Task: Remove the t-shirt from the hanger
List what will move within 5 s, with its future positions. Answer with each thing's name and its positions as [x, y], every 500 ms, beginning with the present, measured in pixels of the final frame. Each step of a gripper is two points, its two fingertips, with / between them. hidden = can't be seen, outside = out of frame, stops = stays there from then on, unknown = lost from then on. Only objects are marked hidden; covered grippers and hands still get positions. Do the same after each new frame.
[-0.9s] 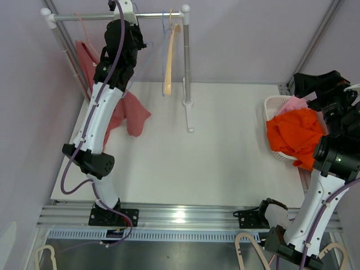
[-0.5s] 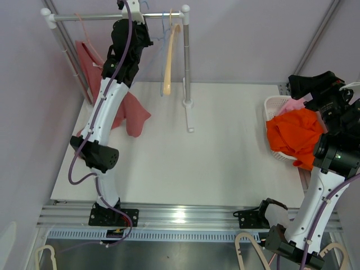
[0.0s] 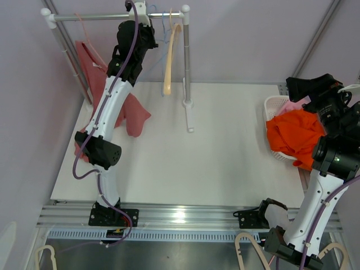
dusty red t-shirt: [107, 106] [107, 106] [107, 106] [107, 106] [107, 104] [107, 101] [112, 101] [110, 105] [114, 113] [114, 127] [116, 135]
pink wire hanger: [92, 59] [92, 59] [92, 59] [92, 59] [92, 57] [92, 55] [93, 54] [96, 58] [96, 68] [93, 96] [96, 108]
robot's left gripper: [153, 30]/[153, 30] [131, 33]/[152, 32] [66, 36]/[91, 26] [78, 59]/[98, 50] [74, 53]/[92, 43] [82, 51]/[88, 47] [84, 45]/[84, 45] [92, 41]/[92, 41] [97, 34]/[97, 34] [93, 83]/[93, 83] [98, 91]/[98, 91]
robot's right gripper: [290, 78]/[308, 86] [289, 77]/[306, 85] [282, 69]/[298, 77] [268, 68]/[284, 77] [254, 67]/[271, 75] [254, 64]/[273, 72] [254, 64]/[274, 72] [253, 70]/[272, 76] [254, 75]/[274, 80] [198, 127]/[209, 113] [133, 176]/[143, 154]

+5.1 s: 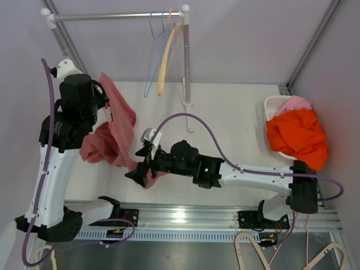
dusty red t-shirt: [116, 137] [120, 141] [135, 151] [185, 136] [278, 107] [295, 123] [286, 134] stops
pink wire hanger: [97, 110] [102, 112] [107, 124] [93, 156] [106, 146] [112, 135] [116, 125] [120, 94] [123, 69] [136, 44] [139, 51]
robot's left gripper: [97, 92]/[97, 92] [104, 84]/[104, 84] [104, 108]/[104, 108] [100, 137]/[100, 137] [106, 129]/[106, 129] [115, 119]/[115, 119] [117, 108]/[117, 108] [115, 78]/[115, 78] [125, 51]/[125, 51] [135, 29]/[135, 29] [130, 40]/[149, 40]
robot's right gripper: [125, 174]/[136, 154] [133, 187]/[133, 187] [146, 173]/[146, 173] [212, 110]/[212, 110] [359, 1]/[359, 1] outside [293, 131]/[294, 133] [317, 77]/[332, 97] [302, 81]/[322, 97] [298, 81]/[319, 95] [294, 84]/[314, 97]

